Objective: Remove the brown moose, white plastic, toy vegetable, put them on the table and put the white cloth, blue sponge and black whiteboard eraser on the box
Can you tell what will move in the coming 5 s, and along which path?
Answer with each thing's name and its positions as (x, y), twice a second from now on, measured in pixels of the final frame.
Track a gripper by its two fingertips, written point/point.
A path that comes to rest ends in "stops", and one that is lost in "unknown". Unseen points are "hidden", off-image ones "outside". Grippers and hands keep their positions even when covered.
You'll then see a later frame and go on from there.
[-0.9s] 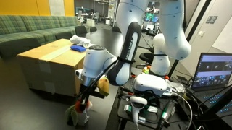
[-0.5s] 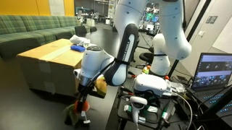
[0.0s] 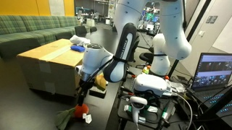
black whiteboard eraser: (98, 92) (98, 92) (98, 92) (98, 92) (98, 92) (98, 92) (97, 91) (95, 86) (93, 81) (89, 63) (80, 47)
gripper: (84, 95)/(80, 105) (92, 87)/(89, 96) (97, 83)/(94, 90) (100, 83)/(97, 90) (101, 86)/(98, 93) (101, 89)/(98, 95) (100, 92)/(98, 96) (99, 92)/(97, 96) (99, 86)/(98, 90) (93, 64)/(92, 67) (87, 44)/(85, 46)

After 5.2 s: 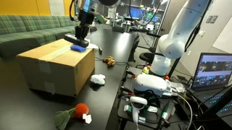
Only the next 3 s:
black whiteboard eraser: (76, 40) (63, 49) (56, 55) stops
gripper: (81, 43)/(78, 45) (69, 50)/(65, 53) (62, 55)/(57, 59) (61, 53)/(55, 58) (64, 45)/(55, 49) (81, 31)/(75, 31) (102, 20)/(98, 18)

